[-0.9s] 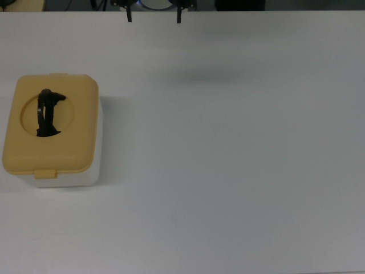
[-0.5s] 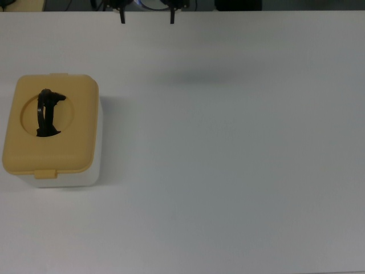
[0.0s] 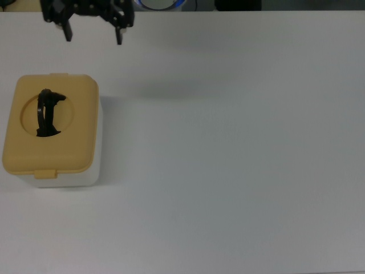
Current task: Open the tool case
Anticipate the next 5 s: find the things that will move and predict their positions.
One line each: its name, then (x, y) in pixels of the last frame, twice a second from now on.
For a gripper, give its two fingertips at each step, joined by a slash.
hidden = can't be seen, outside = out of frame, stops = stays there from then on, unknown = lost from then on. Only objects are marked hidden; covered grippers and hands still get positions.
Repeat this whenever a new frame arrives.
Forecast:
yellow lid with black handle: (51, 124) (51, 124) (51, 124) (51, 124) (51, 124) (51, 124) (51, 124) (51, 124) (50, 124) (48, 118) (100, 117)
black two-finger gripper: (69, 41)/(120, 44) (48, 76)/(97, 77) (16, 90)/(63, 93) (2, 100)/(48, 100) (12, 109)/(58, 107) (20, 111)/(63, 110) (34, 114)/(52, 114) (40, 116)/(47, 115) (40, 115)/(46, 115) (37, 107)/(44, 107) (92, 105)/(99, 104)

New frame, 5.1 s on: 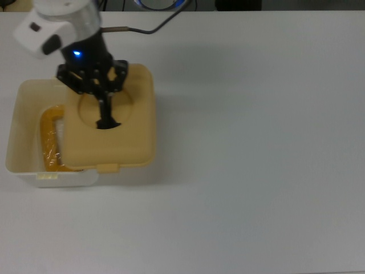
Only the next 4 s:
yellow lid with black handle: (109, 117) (146, 119) (153, 142) (157, 150) stops
black two-finger gripper: (102, 105)/(108, 104) (141, 111)/(148, 111) (149, 133)/(155, 133) (153, 142)/(159, 142) (149, 144)/(164, 142) (124, 125)/(161, 124) (111, 58)/(159, 61) (95, 23)/(145, 29) (87, 21)/(136, 27)

